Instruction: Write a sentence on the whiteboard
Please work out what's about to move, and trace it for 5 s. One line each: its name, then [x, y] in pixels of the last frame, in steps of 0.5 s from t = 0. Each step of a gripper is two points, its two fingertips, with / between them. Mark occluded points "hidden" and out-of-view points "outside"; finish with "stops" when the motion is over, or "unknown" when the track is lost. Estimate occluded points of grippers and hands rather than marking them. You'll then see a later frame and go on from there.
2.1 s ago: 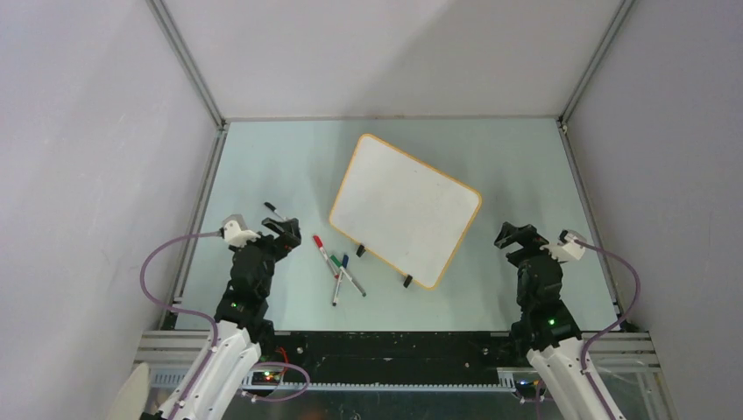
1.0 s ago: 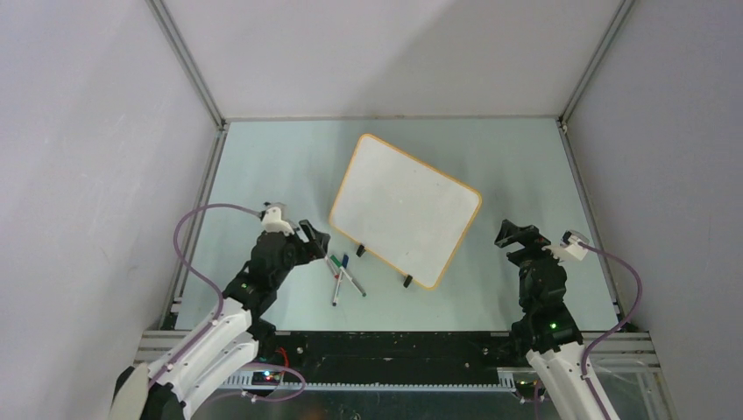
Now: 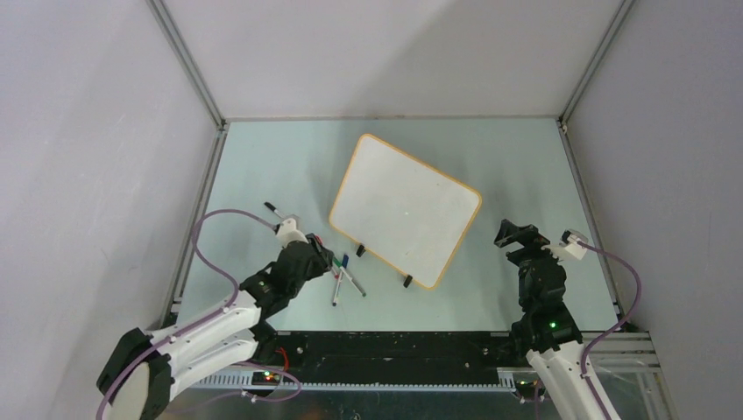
green-capped marker: [348, 275] [348, 275] [346, 278] [331, 281] [306, 268] stops
robot's left gripper: [320, 256]/[331, 252] [325, 257]/[338, 253] [333, 256]/[338, 255] [331, 256]/[333, 255] [290, 239]/[291, 239] [272, 253]/[292, 242] [309, 258]/[330, 255] [308, 253]/[324, 249] [309, 252]/[320, 250] [305, 250]/[317, 247] [315, 250]/[320, 249]

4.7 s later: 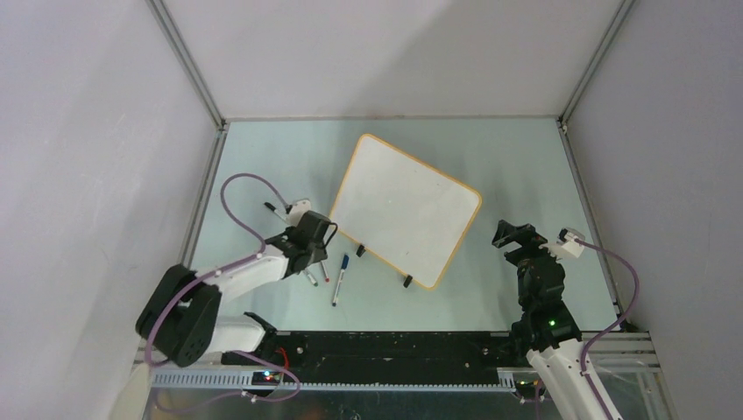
red marker with white barrel: [320, 258] [317, 257] [320, 250] [328, 240] [337, 235] [356, 250] [368, 264] [371, 264] [373, 263] [373, 260] [366, 259]
red marker cap: hidden hidden hidden [323, 219] [335, 211] [360, 230] [377, 249] hidden hidden hidden [389, 251]
robot's left gripper: [307, 252]/[319, 249] [316, 249]/[316, 249] [315, 238]/[315, 238] [325, 221]/[325, 221] [338, 216]/[338, 216] [361, 242]/[361, 242] [374, 260]/[374, 260] [375, 264]/[375, 264] [375, 265]/[375, 265] [360, 250]/[372, 271] [351, 239]/[361, 261]
robot's right gripper: [502, 222]/[526, 238] [502, 222]/[526, 238] [505, 219]/[528, 226] [421, 246]/[438, 236] [363, 252]/[382, 235] [367, 238]/[386, 226] [384, 258]/[398, 249] [376, 263]/[387, 256] [376, 262]/[378, 261] [380, 258]/[381, 257] [384, 251]/[384, 249]

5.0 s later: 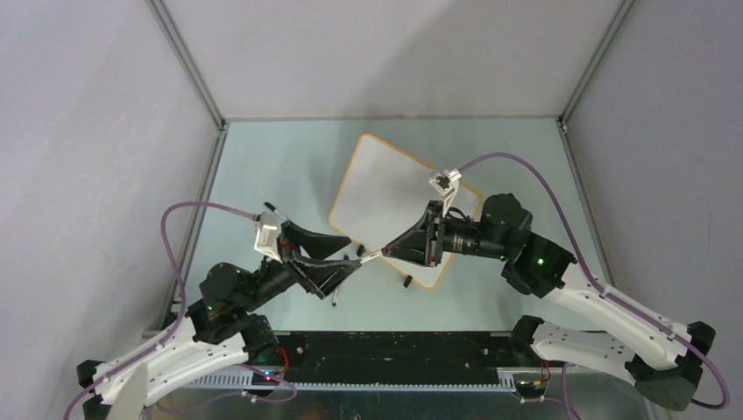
red marker with white barrel: [366, 259] [369, 251] [366, 247] [363, 246] [362, 247] [361, 247] [359, 249] [359, 250] [363, 248] [345, 238] [287, 217]
red marker cap: [389, 251] [397, 243] [393, 239] [390, 238] [388, 239] [387, 241] [385, 243] [384, 244] [389, 240] [411, 240] [380, 269]
robot's left gripper: [352, 239]/[361, 260] [370, 240]/[371, 248] [371, 246]/[370, 251] [371, 247]/[369, 252] [372, 250]/[370, 252] [370, 249]/[369, 251] [369, 249]/[366, 251] [367, 248]/[366, 249] [363, 247]/[363, 248] [340, 232]/[340, 232] [288, 208]/[289, 208]
robot's right gripper: [384, 250]/[385, 249] [393, 241]/[393, 240] [385, 235]/[385, 234] [384, 238]/[385, 237] [382, 240]/[382, 239] [381, 242]/[381, 241] [378, 244]/[379, 243] [377, 246]/[377, 244] [377, 246]/[378, 244] [421, 233]/[421, 232] [374, 268]/[375, 267]

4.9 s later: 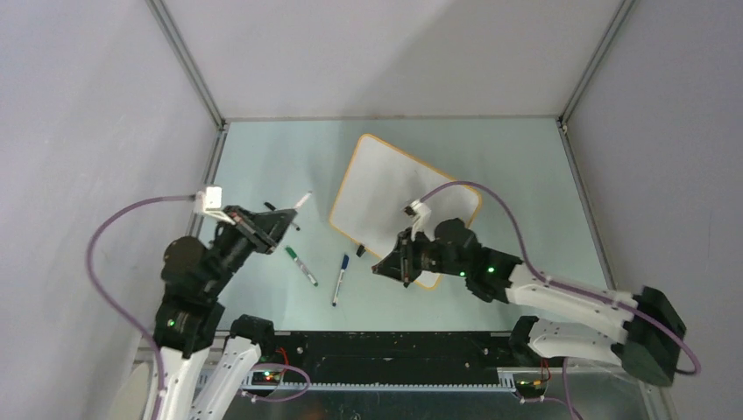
red marker with white barrel: [290, 216] [255, 227] [263, 233] [267, 233] [270, 232] [272, 232] [273, 232] stops
red marker cap: [380, 269] hidden hidden hidden [354, 277] stops
robot's left gripper: [293, 209]/[295, 209] [255, 224]/[257, 224] [264, 230]/[266, 230] [268, 229]/[269, 229] [270, 230]/[271, 229] [272, 230]/[273, 230] [274, 231]/[276, 230] [274, 231]/[276, 230] [275, 231]/[277, 231] stops
robot's right gripper: [376, 268]/[377, 267] [331, 254]/[333, 253] [354, 272]/[356, 271] [350, 278]/[369, 267] [369, 246]/[390, 233] [441, 240]/[462, 234] [446, 243]/[467, 239] [439, 242]/[457, 238] [437, 240]/[443, 239] [434, 237]/[435, 237] [437, 232]/[437, 232]

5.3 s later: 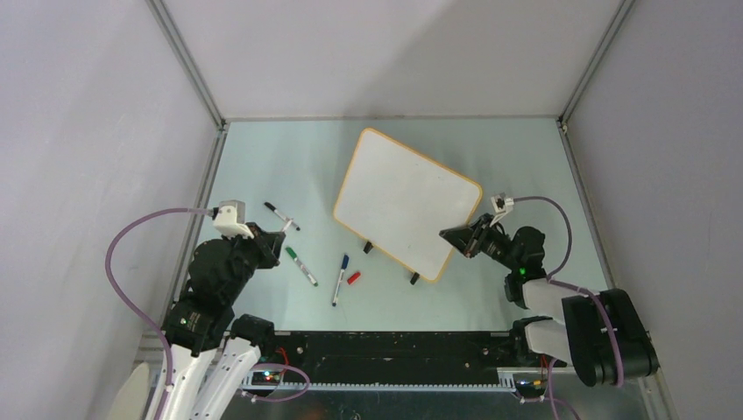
whiteboard with yellow frame: [407, 204] [400, 196] [394, 187] [389, 179] [400, 186] [414, 192] [416, 196] [416, 197] [415, 197] [414, 197] [410, 194]
robot's right gripper: [442, 230]/[442, 230] [428, 218]/[428, 218] [410, 208]/[410, 208] [426, 198]/[426, 198] [441, 215]/[441, 215] [448, 212]/[448, 212] [445, 223]/[448, 221] [443, 232]/[455, 225] [441, 242]/[455, 239] [423, 264]/[439, 263] [409, 259]/[425, 258]

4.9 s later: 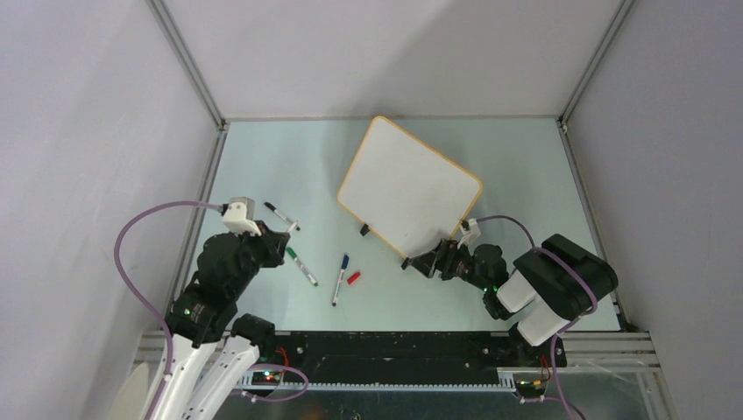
whiteboard with yellow frame: [410, 194] [409, 193] [407, 190] [403, 181] [402, 178] [403, 179] [408, 185] [407, 193] stops
robot's left gripper: [285, 234]/[287, 234] [285, 234]/[287, 234] [285, 234]/[287, 234] [285, 234]/[287, 234] [286, 234]/[288, 234] [287, 234]/[288, 234] [287, 234]/[288, 234] [287, 234]/[288, 234] [287, 234]/[288, 234] [287, 234]/[289, 234] [302, 234]/[304, 235]
robot's right gripper: [410, 259]/[425, 259] [422, 252]/[429, 254] [422, 252]/[425, 253] [416, 244]/[419, 245] [414, 240]/[417, 241] [422, 240]/[423, 240] [425, 248]/[426, 248] [416, 260]/[420, 260] [427, 241]/[437, 241] [435, 219]/[443, 218] [436, 224]/[436, 224]

